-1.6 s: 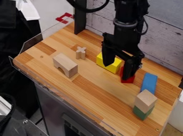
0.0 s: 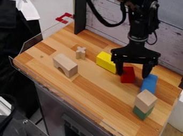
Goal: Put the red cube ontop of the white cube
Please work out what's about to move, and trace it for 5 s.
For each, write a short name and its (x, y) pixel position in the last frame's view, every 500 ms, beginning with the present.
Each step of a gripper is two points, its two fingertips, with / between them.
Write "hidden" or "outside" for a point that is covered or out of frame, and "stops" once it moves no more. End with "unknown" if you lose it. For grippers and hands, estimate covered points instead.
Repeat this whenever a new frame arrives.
red cube: (128, 75) (128, 75) (128, 74) (120, 75) (126, 78) (136, 82) (147, 86) (150, 88) (150, 92) stops
black robot gripper: (120, 75)/(144, 78) (119, 79)/(142, 82) (119, 79)/(137, 81) (111, 78)/(128, 83) (114, 79)/(132, 89) (124, 81)/(141, 93) (135, 83)/(152, 97) (138, 86)/(155, 100) (138, 89)/(155, 103) (134, 85)/(156, 102) (132, 66)/(159, 81)

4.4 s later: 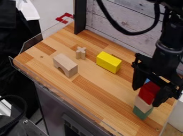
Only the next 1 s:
black robot gripper: (135, 89)/(156, 106) (132, 70)/(158, 86) (111, 43)/(136, 54)

